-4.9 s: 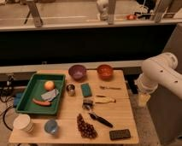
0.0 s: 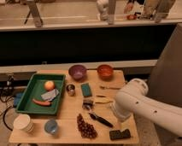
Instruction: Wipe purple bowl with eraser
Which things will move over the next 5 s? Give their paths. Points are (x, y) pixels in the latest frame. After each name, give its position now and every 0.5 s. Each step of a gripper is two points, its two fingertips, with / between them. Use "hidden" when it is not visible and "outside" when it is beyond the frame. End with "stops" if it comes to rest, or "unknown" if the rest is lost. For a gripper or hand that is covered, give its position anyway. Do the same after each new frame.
dark gray eraser: (120, 135) (120, 135) (120, 135) (120, 135) (120, 135) (120, 133) (119, 128) (117, 123) (116, 119) (115, 114) (114, 109)
robot's right gripper: (122, 129)/(107, 108) (122, 132)/(107, 111) (127, 134)/(114, 112) (128, 137)/(117, 115) (131, 140)/(120, 118) (128, 141)/(119, 122) (122, 135)/(119, 129) (122, 128)/(121, 127) (122, 121)/(122, 120) (121, 114)/(121, 113) (118, 108)/(117, 107)

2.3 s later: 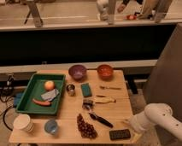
dark gray eraser: (120, 135) (119, 130) (118, 125) (117, 120) (116, 116) (115, 111) (113, 107) (110, 103) (107, 99) (104, 96) (101, 92)
robot's right gripper: (130, 142)/(120, 120) (124, 137)/(118, 126) (122, 130)/(121, 128) (122, 124)/(122, 123) (122, 118)/(121, 116) (120, 112)/(120, 110) (118, 106)/(117, 104) (113, 100)/(112, 99) (108, 95)/(107, 94) (105, 91)/(105, 90) (102, 88)/(101, 86)

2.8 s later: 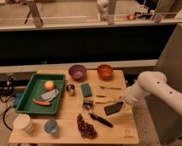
dark gray eraser: (114, 108) (111, 105) (108, 101) (105, 97) (102, 94) (99, 90) (96, 86) (93, 83) (90, 79) (88, 76) (85, 75)
robot's right gripper: (118, 106)/(117, 105) (114, 102)/(113, 101) (111, 97)/(110, 96) (106, 92)/(106, 91) (101, 89)/(101, 88) (99, 86)/(99, 85) (97, 82)/(96, 81) (94, 80)/(93, 79) (93, 78)/(93, 77) (92, 75)/(91, 74) (90, 74)/(89, 73)

